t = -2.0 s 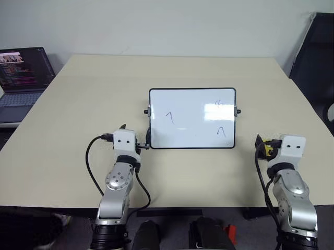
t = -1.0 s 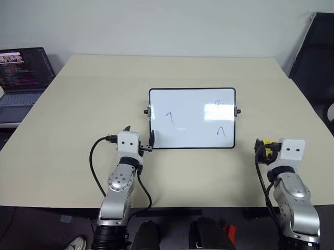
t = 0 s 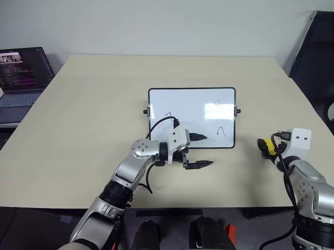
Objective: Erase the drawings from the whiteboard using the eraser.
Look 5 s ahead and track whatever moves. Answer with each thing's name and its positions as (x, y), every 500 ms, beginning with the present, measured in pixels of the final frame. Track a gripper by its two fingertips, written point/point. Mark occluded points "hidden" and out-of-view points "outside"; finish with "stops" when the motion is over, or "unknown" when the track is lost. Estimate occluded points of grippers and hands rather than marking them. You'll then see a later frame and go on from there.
yellow and black eraser: (268, 149) (268, 149) (268, 149) (268, 149) (270, 148) (265, 147) (265, 147) (266, 147) (266, 147) (266, 147) (269, 138)
left gripper: (207, 137)/(213, 162) (206, 137)/(212, 162) (206, 137)/(212, 161) (205, 135)/(211, 160) (205, 135)/(211, 160) (205, 135)/(210, 159) (204, 134)/(210, 158) (204, 133)/(210, 157) stops
right gripper: (259, 139)/(282, 141) (258, 142)/(280, 144) (258, 145)/(279, 146) (259, 146)/(278, 146) (264, 145)/(278, 144) (262, 145)/(272, 142) (261, 141)/(274, 142) (258, 139)/(275, 142) (257, 141)/(274, 142) (261, 143)/(274, 142) (260, 131)/(276, 133)

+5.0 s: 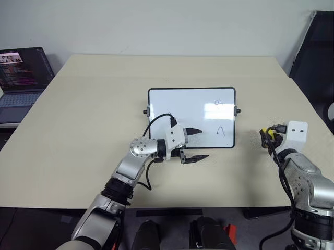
yellow and black eraser: (269, 138) (258, 115) (237, 106) (226, 99) (222, 105) (223, 114) (225, 104) (228, 112) (230, 115) (228, 123) (228, 132)
left gripper: (202, 131)/(209, 155) (192, 121)/(202, 141) (189, 117)/(200, 136) (188, 114)/(198, 133) (188, 109)/(199, 129) (184, 105)/(196, 125) (184, 105)/(196, 124) (185, 106)/(197, 125) (185, 114)/(197, 135) (184, 127)/(196, 148) (188, 126)/(200, 147)
right gripper: (260, 131)/(276, 133) (249, 109)/(265, 110) (228, 101)/(243, 101) (218, 96)/(232, 95) (214, 103)/(228, 102) (215, 112)/(229, 109) (217, 102)/(230, 99) (221, 111)/(234, 108) (221, 114)/(235, 111) (220, 123)/(233, 119) (221, 133)/(233, 129)

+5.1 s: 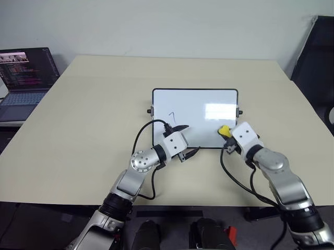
yellow and black eraser: (228, 134) (231, 135) (225, 122) (226, 134) (218, 122) (204, 109) (175, 107) (166, 111) (162, 114) (165, 106) (161, 119)
left gripper: (189, 126)/(200, 147) (189, 126)/(200, 147) (189, 126)/(200, 147) (188, 125)/(200, 147) (175, 125)/(189, 144) (159, 124)/(175, 141) (149, 123)/(166, 138) (148, 122)/(166, 137) (147, 124)/(165, 138) stops
right gripper: (222, 135)/(233, 131) (225, 136)/(236, 132) (220, 123)/(231, 119) (221, 136)/(232, 131) (212, 123)/(223, 117) (197, 110)/(208, 104) (169, 109)/(178, 102) (162, 113)/(170, 106) (159, 118)/(167, 110) (161, 109)/(169, 101) (157, 122)/(165, 114)

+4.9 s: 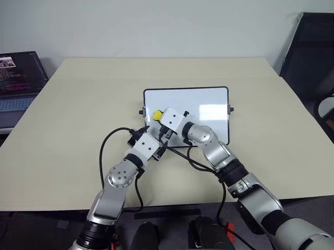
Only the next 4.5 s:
yellow and black eraser: (162, 118) (156, 122) (170, 94) (204, 100) (247, 107) (266, 126) (272, 148) stops
left gripper: (150, 126)/(168, 141) (149, 122)/(168, 136) (149, 126)/(167, 141) (165, 125)/(181, 143) (185, 125)/(199, 145) (195, 134)/(204, 157) (200, 146)/(204, 171) (196, 146)/(201, 170) (178, 142)/(190, 160) (147, 142)/(169, 150)
right gripper: (158, 121)/(166, 113) (152, 127)/(160, 118) (166, 97)/(173, 89) (199, 102)/(209, 95) (239, 108)/(253, 103) (258, 124)/(273, 121) (265, 143)/(279, 142) (263, 143)/(285, 142) (270, 142)/(295, 144) (268, 159)/(297, 160)

